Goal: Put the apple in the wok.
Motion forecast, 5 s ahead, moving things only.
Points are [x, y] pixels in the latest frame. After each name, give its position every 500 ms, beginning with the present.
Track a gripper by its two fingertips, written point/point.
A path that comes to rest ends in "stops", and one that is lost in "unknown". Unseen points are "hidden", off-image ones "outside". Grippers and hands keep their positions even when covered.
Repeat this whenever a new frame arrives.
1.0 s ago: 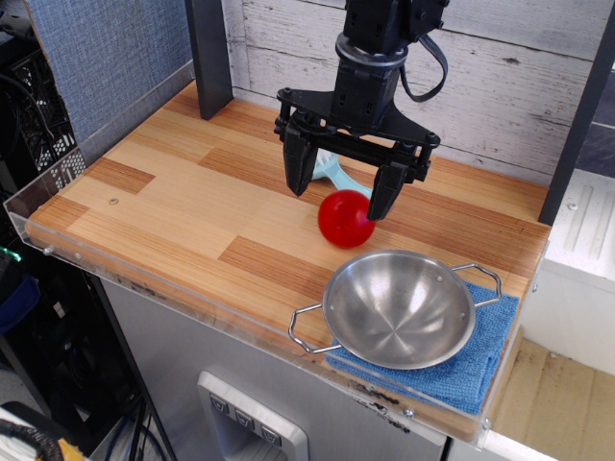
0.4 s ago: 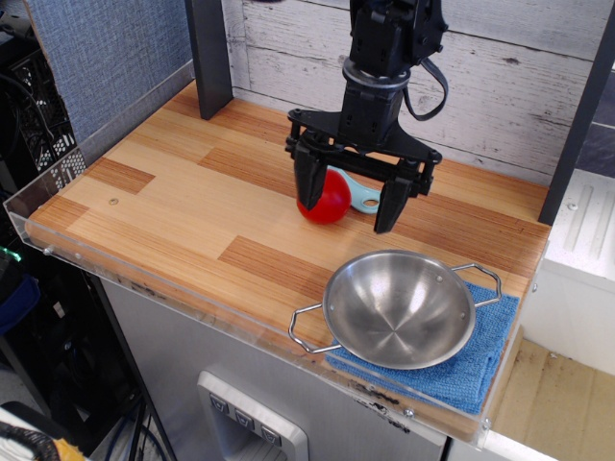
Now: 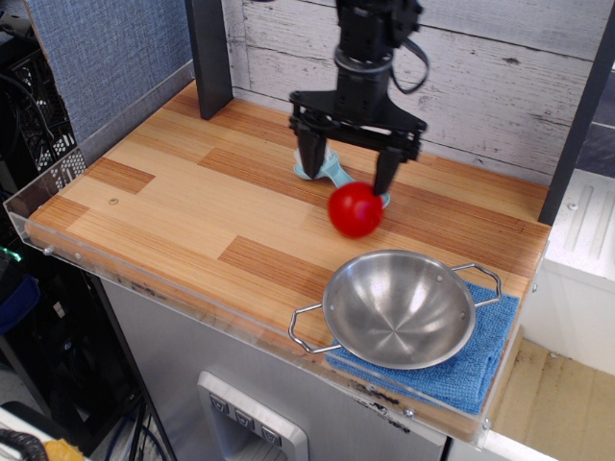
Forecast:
red apple: [355, 209] [323, 216] [317, 225] [310, 239] [302, 249] [302, 257] [302, 268] [296, 267] [296, 256] [350, 253] [397, 318]
steel wok: [399, 309] [399, 309] [399, 309] [399, 309] [399, 309] [400, 312] [402, 316] [408, 319] [410, 320] [410, 320] [406, 315]
black gripper: [311, 177]/[379, 195] [289, 198]/[353, 216] [288, 220]/[354, 238] [297, 223]/[350, 237] [312, 226]/[340, 234] [290, 233]/[344, 249] [276, 250]/[342, 270] [267, 258]/[332, 280] [266, 249]/[332, 270] [318, 242]/[392, 273] [367, 302]/[443, 345]

